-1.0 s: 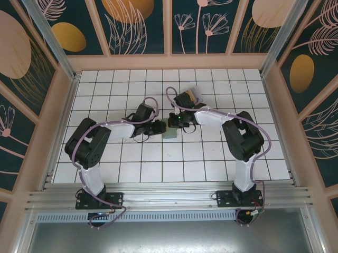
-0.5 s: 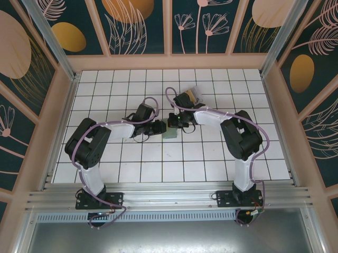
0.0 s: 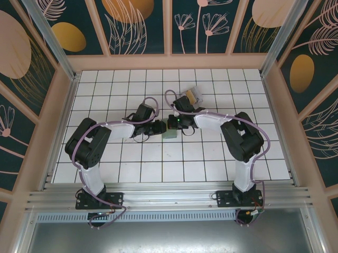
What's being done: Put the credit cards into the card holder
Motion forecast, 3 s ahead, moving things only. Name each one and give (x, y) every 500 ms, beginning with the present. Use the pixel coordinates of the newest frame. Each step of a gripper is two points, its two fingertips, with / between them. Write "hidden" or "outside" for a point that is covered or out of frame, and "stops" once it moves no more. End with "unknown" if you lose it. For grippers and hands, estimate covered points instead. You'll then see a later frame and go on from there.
robot's left gripper: (162, 130)/(166, 129) (162, 130)/(166, 129) (161, 129)/(165, 128) (129, 108)/(139, 104) (86, 124)/(103, 114) (80, 128)/(98, 120) (89, 117)/(108, 113)
robot's right gripper: (169, 126)/(169, 126) (170, 126)/(170, 126) (170, 126)/(170, 126) (177, 106)/(185, 105) (235, 111)/(250, 118) (238, 116)/(253, 122) (234, 114)/(250, 118)

